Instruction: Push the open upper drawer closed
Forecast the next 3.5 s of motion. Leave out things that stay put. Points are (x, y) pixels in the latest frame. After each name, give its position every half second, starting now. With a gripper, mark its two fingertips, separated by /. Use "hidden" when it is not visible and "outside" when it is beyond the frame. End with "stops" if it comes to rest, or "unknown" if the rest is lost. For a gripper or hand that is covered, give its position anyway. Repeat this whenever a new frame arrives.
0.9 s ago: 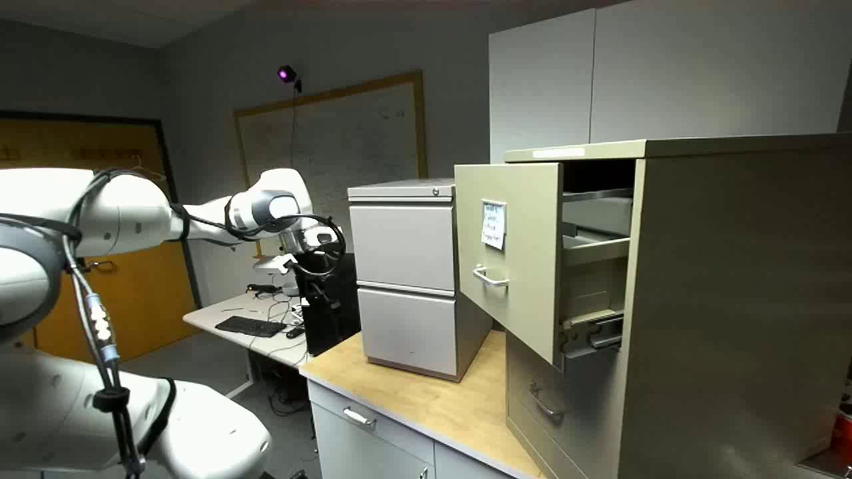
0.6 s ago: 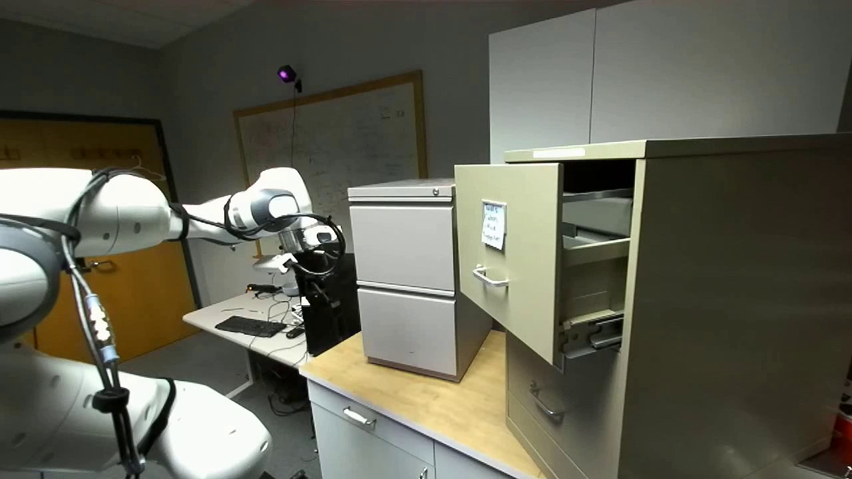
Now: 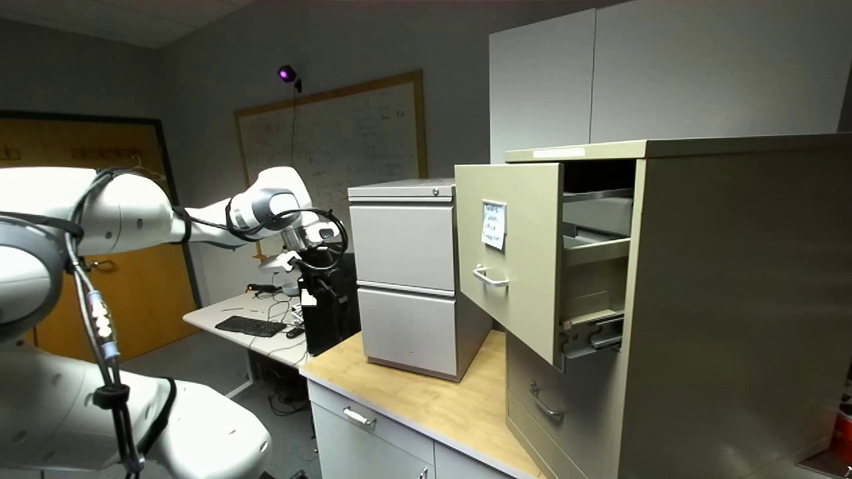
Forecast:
beige file drawer with paper label: (531, 253) (531, 253) (531, 253) (531, 253) (531, 253) (536, 252) (549, 249) (561, 245)
gripper: (344, 310)/(326, 309) (369, 277)/(360, 279) (391, 246)/(391, 247) (419, 230)/(419, 230) (456, 222)/(456, 222) (468, 220)/(468, 220) (484, 219)/(484, 219) (502, 222)/(502, 222)

